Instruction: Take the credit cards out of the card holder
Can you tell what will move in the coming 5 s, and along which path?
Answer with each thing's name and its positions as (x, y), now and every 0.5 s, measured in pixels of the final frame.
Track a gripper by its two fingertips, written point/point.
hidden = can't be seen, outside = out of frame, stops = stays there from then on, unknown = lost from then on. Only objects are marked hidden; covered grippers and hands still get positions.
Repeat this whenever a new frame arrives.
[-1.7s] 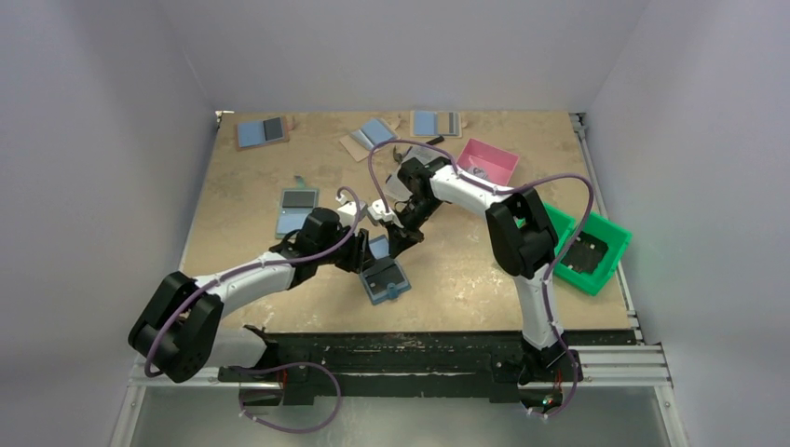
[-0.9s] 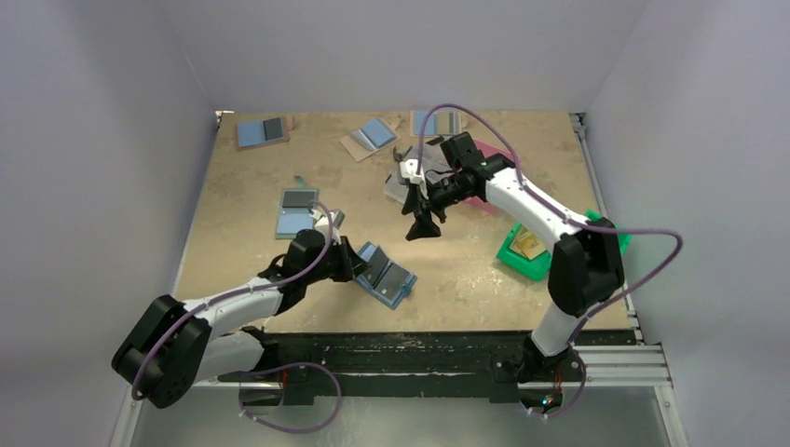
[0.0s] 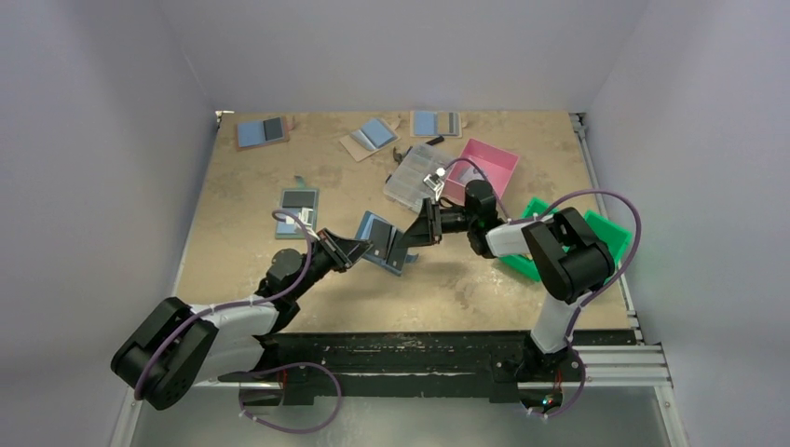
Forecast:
blue card holder: (384, 243) (386, 242) (389, 242) (391, 240) (394, 239) (392, 240) (384, 253) (378, 261) stops
black credit card: (396, 249) (398, 250) (400, 250) (403, 249) (405, 248) (404, 249) (394, 255) (389, 256) (390, 246) (411, 229) (466, 212)
robot's left gripper: (372, 241)/(372, 241) (375, 239)/(375, 239) (379, 240)/(379, 240) (379, 238)/(379, 238) (376, 236)/(381, 234) (377, 238)/(379, 237) (370, 255)/(371, 255) (361, 262)/(362, 262) (355, 267)/(358, 266) (329, 250)/(352, 239) (328, 220)/(359, 219)
robot's right gripper: (396, 243)/(397, 244) (393, 242)/(394, 244) (393, 243)/(394, 244) (394, 242)/(394, 242) (394, 243)/(394, 243) (395, 245)/(395, 245) (390, 259)/(390, 259) (395, 260)/(395, 260) (400, 256)/(400, 256) (414, 244)/(414, 243) (479, 214)/(479, 213)

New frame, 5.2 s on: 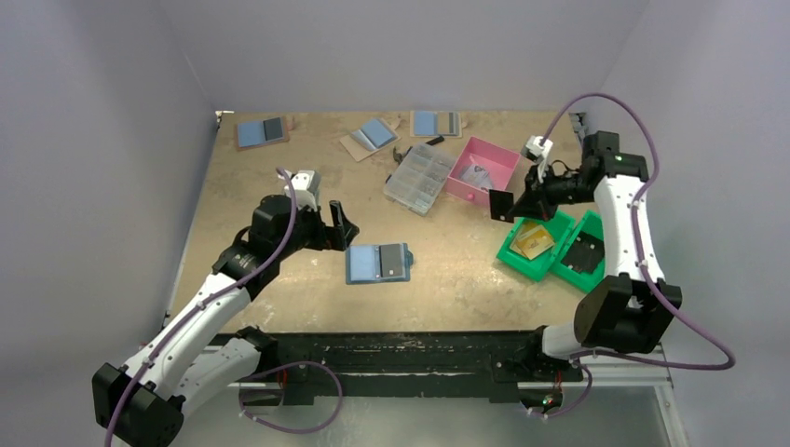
black credit card: (501, 205) (532, 214) (555, 220) (573, 230) (589, 241) (590, 247) (588, 251) stops
robot's left gripper: (324, 224)/(357, 228) (319, 225)/(352, 233) (314, 225)/(349, 232) (314, 224)/(348, 232) (314, 225)/(348, 232) (314, 225)/(348, 232) (314, 225)/(348, 232) (313, 225)/(348, 232) (312, 225)/(347, 231) (319, 228)/(352, 233) (342, 253)/(366, 252)
robot's right gripper: (510, 211)/(510, 211) (541, 220)/(541, 220) (565, 226)/(565, 226) (591, 239)/(592, 239) (601, 250)/(601, 250) (601, 255)/(602, 255) (600, 260)/(600, 260) (608, 257)/(615, 255) (596, 245)/(603, 242) (519, 231)/(524, 223) (478, 239)/(481, 223)

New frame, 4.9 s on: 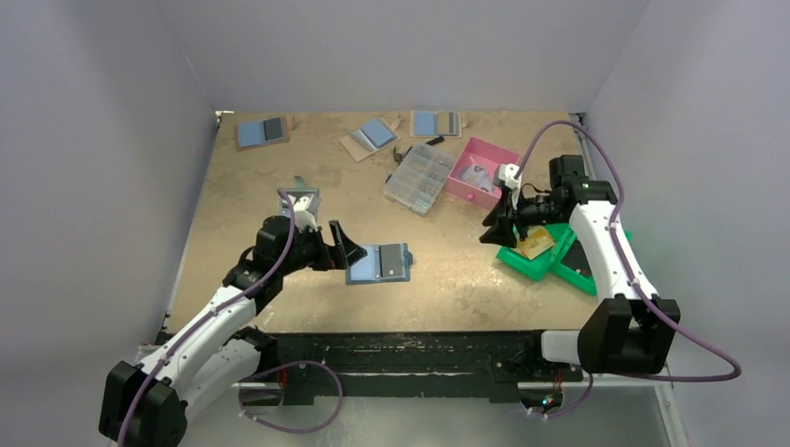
robot's left gripper: (339, 251)/(365, 251) (354, 255)/(375, 253) (366, 257)/(387, 255) (373, 258)/(393, 256) (376, 264)/(395, 261) (371, 263)/(385, 260) (368, 266)/(377, 263) (369, 267)/(378, 264) (373, 267)/(382, 264) (376, 262)/(381, 261) (372, 263)/(373, 263)
robot's right gripper: (480, 238)/(483, 223) (466, 252)/(466, 235) (458, 259)/(457, 241) (447, 267)/(445, 251) (431, 274)/(430, 264) (409, 252)/(409, 252) (397, 261)/(397, 261) (402, 262)/(402, 261) (402, 262)/(402, 261) (396, 265)/(396, 264) (396, 264)/(396, 264)

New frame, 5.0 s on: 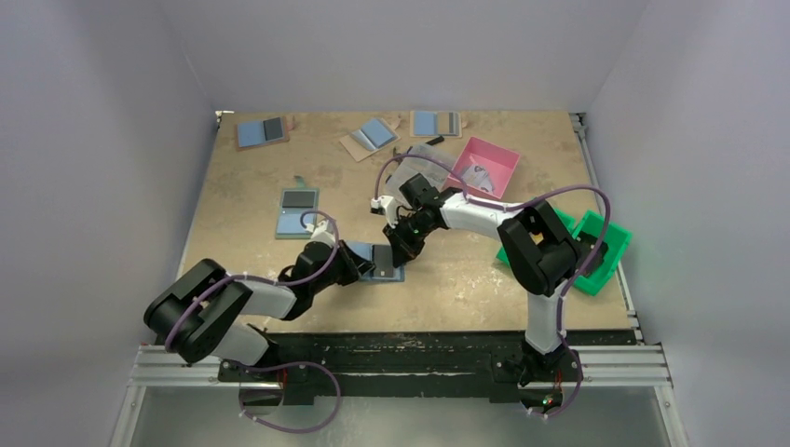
blue card holder: (373, 262) (364, 265) (364, 273) (367, 275) (368, 275) (368, 275) (366, 278) stops
black credit card: (383, 262) (374, 263) (373, 269) (376, 271) (376, 272) (375, 272) (372, 273) (368, 275) (363, 278) stops
robot's left gripper: (372, 263)/(373, 263) (362, 266)/(363, 266) (362, 274)/(363, 273) (365, 275)/(366, 275) (367, 277)/(369, 276) (368, 277)/(370, 276) (364, 277)/(365, 277) (360, 282)/(361, 282) stops

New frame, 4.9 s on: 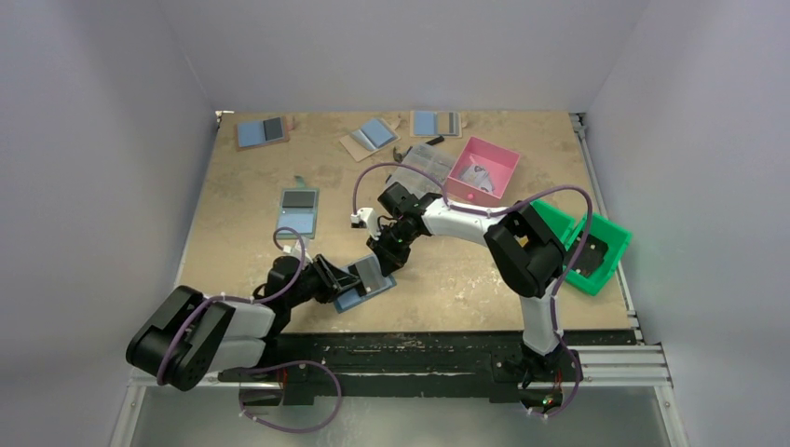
black credit card: (360, 279) (358, 279) (345, 281) (348, 257) (371, 250) (394, 251) (407, 248) (440, 236) (525, 236) (592, 241) (587, 251)
robot's left gripper: (355, 282)/(358, 278) (352, 280)/(353, 279) (337, 283)/(337, 283) (340, 259)/(340, 259) (363, 249)/(363, 249) (384, 251)/(385, 251) (396, 250)/(397, 250) (356, 220)/(381, 236) (339, 228)/(365, 243) stops
robot's right gripper: (385, 274)/(385, 274) (385, 274)/(385, 273) (388, 271)/(388, 270) (402, 268)/(402, 266) (425, 258)/(417, 235) (419, 253)/(409, 231) (410, 254)/(406, 245) (444, 234)/(444, 234) (577, 220)/(578, 220) (598, 238)/(599, 237) (595, 246)/(601, 241)

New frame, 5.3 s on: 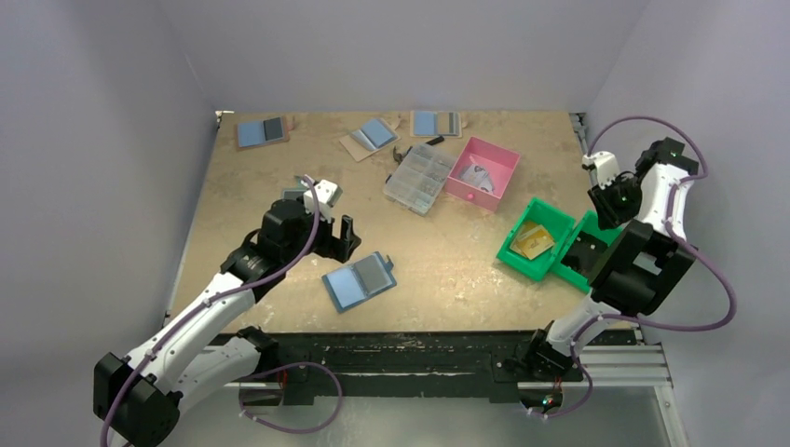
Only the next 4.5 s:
robot's left gripper: (332, 225)/(359, 239) (315, 213)/(346, 217) (284, 179)/(312, 167) (249, 162)/(283, 144) (254, 154)/(288, 140) (256, 152)/(292, 142) (251, 152)/(289, 143) (251, 155)/(290, 147) (252, 160)/(291, 152) (251, 162)/(290, 154)
robot's right gripper: (600, 227)/(608, 221) (567, 195)/(594, 171) (554, 151)/(579, 139) (506, 109)/(536, 101) (524, 112)/(565, 101) (537, 114)/(582, 108) (536, 119)/(580, 114) stops

